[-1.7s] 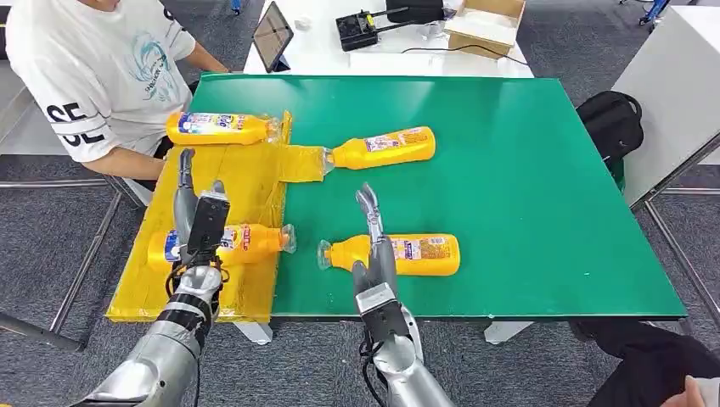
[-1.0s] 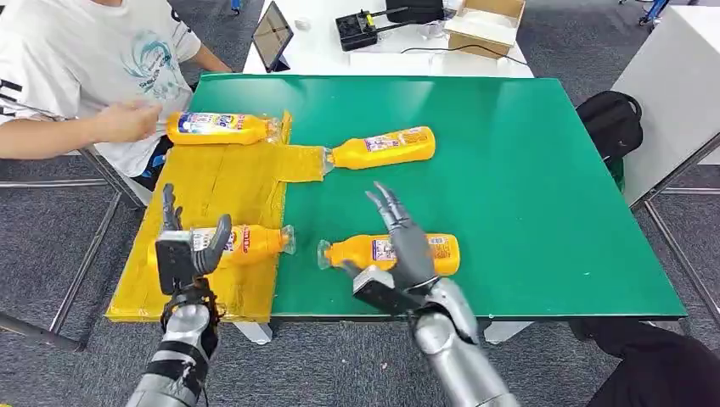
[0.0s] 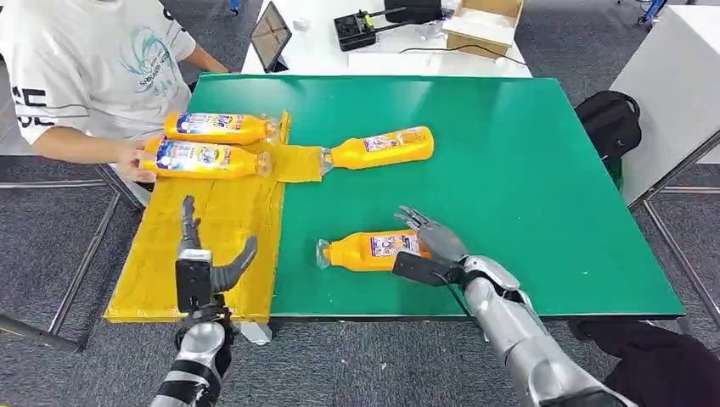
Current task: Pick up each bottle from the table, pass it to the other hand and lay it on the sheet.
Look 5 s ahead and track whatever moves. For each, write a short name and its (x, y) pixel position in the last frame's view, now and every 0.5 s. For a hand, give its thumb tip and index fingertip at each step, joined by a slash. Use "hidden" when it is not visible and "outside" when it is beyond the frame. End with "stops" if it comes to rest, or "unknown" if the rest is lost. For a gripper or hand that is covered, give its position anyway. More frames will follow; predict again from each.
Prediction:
orange detergent bottle: (202, 160) (212, 152) stops
orange detergent bottle: (389, 251) (389, 250) (389, 241) (389, 239) (373, 238) (353, 236) (348, 238) (368, 194) (377, 175) (365, 193) (349, 212)
left robot hand: (253, 237)/(189, 197) (275, 236)/(217, 193) (282, 239)/(226, 194) (283, 239)/(228, 195) (287, 242)/(233, 198) (291, 246)/(238, 201) (290, 248)/(237, 204) (286, 253)/(234, 211) (289, 256)/(245, 210) (298, 255)/(266, 200) (304, 255)/(279, 196)
right robot hand: (412, 270)/(395, 215) (404, 273)/(390, 215) (427, 273)/(414, 217) (432, 274)/(419, 218) (411, 275)/(403, 222) (385, 275)/(382, 227) (379, 274)/(378, 229) (389, 249)/(409, 202) (389, 244)/(424, 193) (376, 263)/(413, 210) (362, 281)/(397, 227)
human hand on the left: (150, 143)/(155, 161) (149, 37)/(160, 52) outside (167, 98)/(171, 114) outside outside outside outside outside outside outside

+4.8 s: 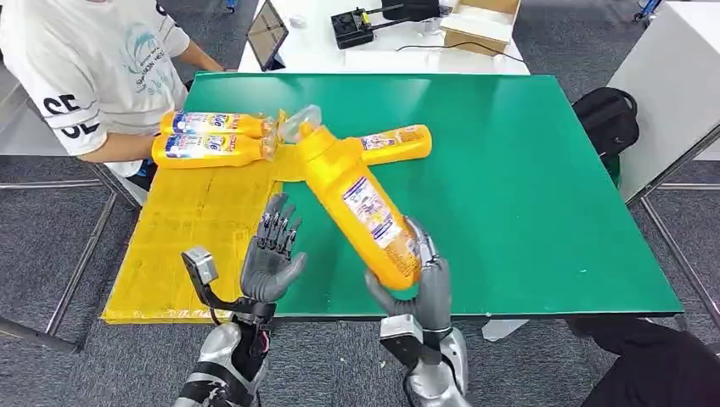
orange detergent bottle: (358, 203) (335, 225) (313, 247) (297, 261) (298, 264) (302, 264) (306, 264) (280, 228) (239, 197) (202, 195) (195, 230)
left robot hand: (304, 254)/(279, 195) (303, 256)/(278, 197) (303, 258)/(277, 200) (297, 259)/(278, 201) (299, 259)/(281, 205) (305, 261)/(283, 210) (312, 261)/(289, 214) (284, 217)/(251, 186) (261, 196)/(224, 157) (241, 201)/(215, 154) (240, 230)/(223, 188)
right robot hand: (368, 274)/(406, 220) (353, 292)/(383, 237) (338, 310)/(360, 253) (322, 322)/(344, 264) (318, 325)/(339, 267) (319, 327)/(341, 270) (322, 327)/(343, 269) (324, 309)/(346, 243) (348, 288)/(365, 217) (361, 284)/(375, 199) (361, 287)/(371, 193)
human hand on the left: outside outside outside outside outside outside outside outside (174, 98)/(181, 108) (255, 98)/(270, 109) (377, 148)/(364, 174)
human hand on the right: outside outside outside outside outside outside outside outside (664, 360)/(628, 343) (641, 358)/(608, 342) (616, 362)/(586, 349)

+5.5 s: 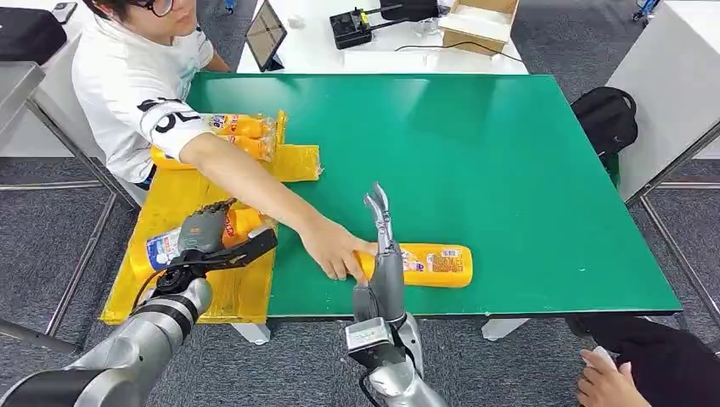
orange detergent bottle: (200, 239) (200, 241) (200, 241) (200, 241) (200, 240) (200, 240) (200, 239) (200, 235) (200, 212) (200, 180) (198, 179)
orange detergent bottle: (404, 264) (403, 259) (403, 259) (403, 259) (403, 259) (403, 259) (403, 259) (405, 252) (415, 242) (431, 234) (436, 230)
left robot hand: (241, 244)/(233, 200) (243, 237)/(229, 192) (229, 228)/(216, 185) (214, 219)/(202, 178) (208, 216)/(184, 178) (212, 222)/(159, 188) (217, 228)/(135, 198) (226, 228)/(146, 194) (237, 227)/(162, 191) (250, 228)/(180, 191) (259, 229)/(193, 192)
right robot hand: (359, 287)/(367, 196) (358, 287)/(363, 199) (359, 284)/(365, 201) (359, 281)/(366, 203) (366, 278)/(373, 207) (381, 274)/(389, 211) (396, 270)/(405, 216) (402, 263)/(404, 210) (419, 259)/(417, 205) (450, 261)/(448, 204) (468, 263)/(467, 211)
human hand on the left: (377, 247)/(364, 281) (369, 180)/(362, 205) (275, 157)/(274, 178) (180, 134)/(186, 151) (129, 138)/(133, 157) (141, 183)/(135, 212) (153, 228)/(136, 268) (155, 225)/(147, 261) (162, 197)/(160, 226) (155, 125)/(160, 141) (130, 74)/(146, 85)
human hand on the right: (628, 364)/(583, 352) (663, 362)/(610, 344) (670, 369)/(626, 363) (677, 376)/(643, 382) (682, 380)/(652, 394) outside outside outside outside outside outside

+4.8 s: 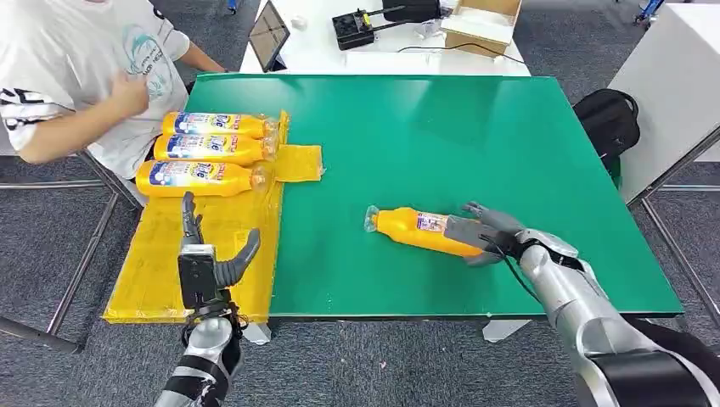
orange detergent bottle: (435, 232) (438, 228) (415, 227) (426, 196) (438, 165) (352, 216) (342, 224) (341, 228) (307, 247) (298, 247) (299, 250)
left robot hand: (255, 229)/(189, 192) (266, 228)/(200, 191) (269, 230)/(206, 192) (284, 237)/(229, 196) (299, 244)/(252, 199) (318, 253)/(284, 198) (324, 255)/(292, 198) (329, 260)/(303, 198) (335, 265)/(313, 205) (326, 266)/(306, 207) (324, 268)/(302, 210)
right robot hand: (466, 263)/(462, 208) (471, 262)/(475, 216) (443, 264)/(452, 220) (444, 246)/(471, 201) (446, 227)/(491, 182) (378, 269)/(406, 216) (363, 279)/(392, 229) (361, 284)/(391, 234) (336, 301)/(360, 247) (323, 307)/(347, 254) (321, 309)/(344, 256)

